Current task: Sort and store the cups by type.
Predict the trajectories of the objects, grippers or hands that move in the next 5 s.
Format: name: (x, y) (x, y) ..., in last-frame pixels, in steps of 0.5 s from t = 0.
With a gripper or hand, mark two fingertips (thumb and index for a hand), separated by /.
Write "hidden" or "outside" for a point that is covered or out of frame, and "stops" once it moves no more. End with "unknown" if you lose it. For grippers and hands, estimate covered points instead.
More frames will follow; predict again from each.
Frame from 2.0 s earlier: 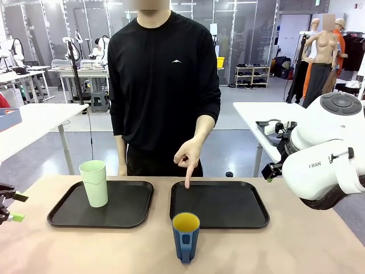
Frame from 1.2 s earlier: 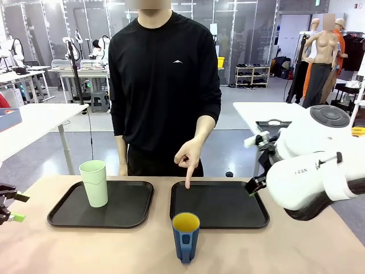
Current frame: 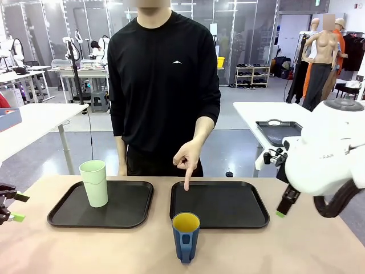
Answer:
robot's right gripper: (291, 196)/(279, 214) (296, 202)/(294, 223) (290, 203)/(288, 224) (279, 203)/(279, 224) (278, 207)/(280, 228) (267, 217)/(275, 241) (256, 219)/(264, 243) (249, 220)/(256, 244) (250, 220)/(257, 244) (232, 218)/(239, 242) (212, 220)/(219, 243)

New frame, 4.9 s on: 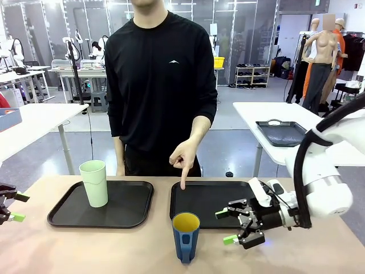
blue mug with yellow interior: (186, 237) (186, 237) (186, 237) (186, 237) (186, 237) (186, 237) (187, 237) (193, 220) (207, 189) (215, 173) (216, 176)
hand on the right: (174, 166)/(182, 189) (174, 166)/(182, 189) (173, 166)/(182, 189) (174, 166)/(181, 190) (174, 167)/(182, 190) (174, 167)/(182, 190) (174, 167)/(180, 189) (185, 169)/(189, 184) (201, 174)/(205, 182) stops
robot's right gripper: (216, 218)/(223, 241) (200, 223)/(207, 246) (190, 224)/(198, 246) (184, 225)/(192, 248) (178, 226)/(187, 249) (174, 230)/(182, 252) (174, 237)/(179, 250) (178, 219)/(184, 236) (197, 179)/(202, 192) (202, 170)/(206, 183) (202, 172)/(206, 185)

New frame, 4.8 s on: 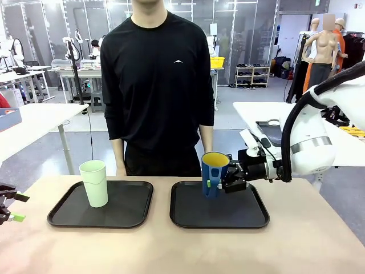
blue mug with yellow interior: (214, 174) (219, 179) (221, 181) (221, 184) (220, 187) stops
robot's right gripper: (201, 170)/(206, 184) (208, 176)/(211, 188) (211, 177)/(212, 187) (212, 181)/(213, 191) (211, 185)/(212, 194) (212, 185)/(213, 196) (216, 186)/(216, 197) (224, 186)/(225, 197) (239, 188)/(241, 199) (244, 187)/(245, 198) (243, 188)/(244, 199)

